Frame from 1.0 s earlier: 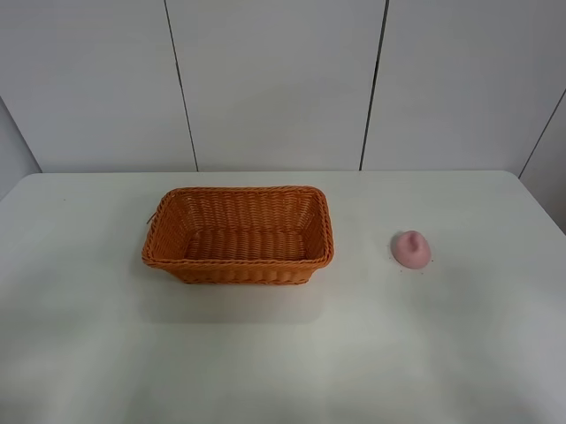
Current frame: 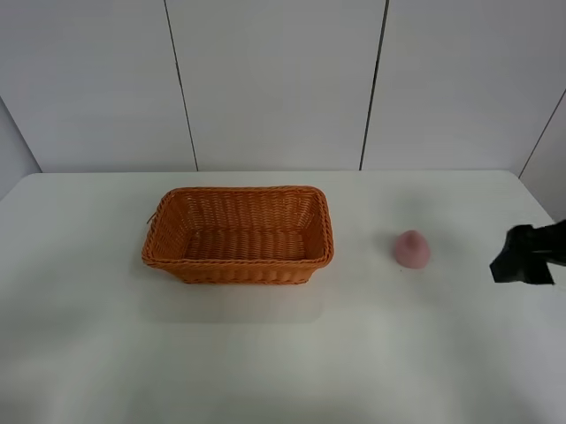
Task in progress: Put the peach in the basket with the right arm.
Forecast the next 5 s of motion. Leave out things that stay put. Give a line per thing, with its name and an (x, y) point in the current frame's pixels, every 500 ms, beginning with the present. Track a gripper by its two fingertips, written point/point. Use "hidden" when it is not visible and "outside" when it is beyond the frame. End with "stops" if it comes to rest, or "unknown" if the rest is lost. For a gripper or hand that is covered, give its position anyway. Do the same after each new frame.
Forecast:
pink peach: (411, 250) (411, 250) (411, 250) (412, 246) (415, 229) (418, 184) (361, 160) (279, 185) (251, 225) (246, 241) (246, 242)
black robot gripper: (496, 276)/(564, 276) (453, 265)/(516, 263) (411, 254)/(465, 249) (389, 253)/(434, 248) (404, 235)/(426, 228) (411, 190)/(425, 182) (354, 165)/(368, 157) (272, 189)/(285, 182) (240, 226)/(263, 213) (224, 216)/(273, 193) (256, 167)/(308, 148)

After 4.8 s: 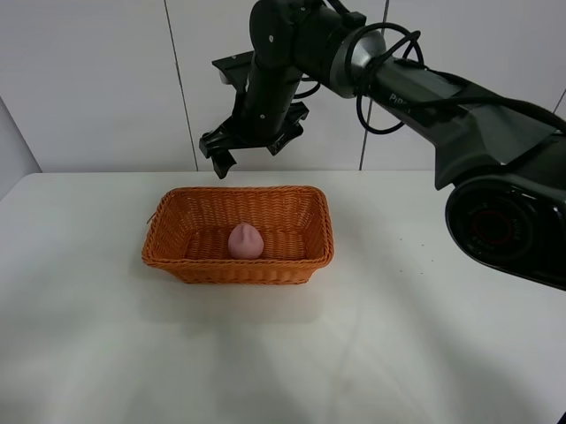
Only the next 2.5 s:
black robot gripper: (221, 178)/(273, 155) (331, 144)/(382, 134) (401, 135)/(454, 132) (411, 141)/(466, 138) outside outside

